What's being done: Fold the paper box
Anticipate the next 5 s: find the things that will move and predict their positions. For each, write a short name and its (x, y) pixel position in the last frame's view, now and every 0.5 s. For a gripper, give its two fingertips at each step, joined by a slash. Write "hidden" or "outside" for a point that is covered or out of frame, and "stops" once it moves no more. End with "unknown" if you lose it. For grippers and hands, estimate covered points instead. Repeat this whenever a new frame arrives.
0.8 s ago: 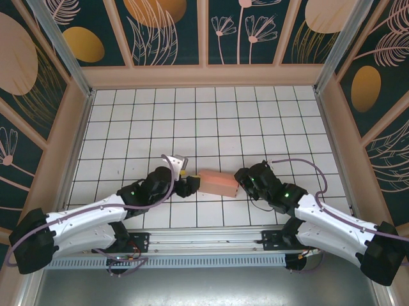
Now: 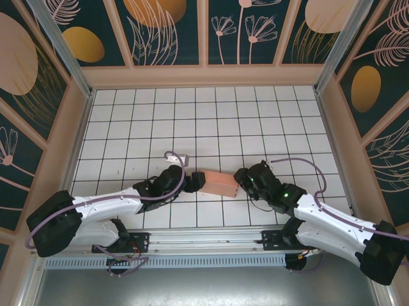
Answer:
salmon pink paper box: (219, 183) (219, 183) (219, 183) (219, 183) (219, 183) (219, 183) (220, 183) (220, 183) (221, 183) (222, 181) (226, 171)
robot's left gripper: (188, 175)/(202, 175) (194, 173)/(204, 172) (194, 174)/(204, 173) (195, 174)/(204, 174) (197, 175)/(204, 174) (197, 174)/(204, 174) (197, 174)/(204, 174) (195, 172)/(207, 174) (180, 155)/(197, 155) (163, 160)/(181, 158) (164, 164)/(181, 162)
robot's right gripper: (237, 175)/(243, 181) (235, 173)/(243, 180) (240, 179)/(241, 180) (234, 179)/(241, 184) (234, 178)/(244, 185) (226, 177)/(239, 184) (230, 179)/(239, 183) (232, 170)/(251, 174) (224, 169)/(242, 160) (205, 179)/(214, 163) (204, 181)/(208, 172)

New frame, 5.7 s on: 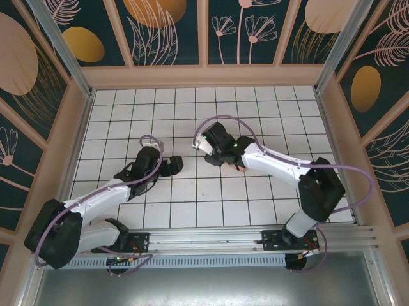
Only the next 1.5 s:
salmon pink paper box: (231, 158) (230, 144) stops
robot's left gripper: (161, 163)/(179, 160) (157, 163)/(176, 160) (155, 160)/(175, 157) (137, 139)/(161, 138)
robot's right gripper: (211, 155)/(215, 148) (214, 137)/(217, 129) (205, 139)/(220, 123) (258, 133)/(280, 133)

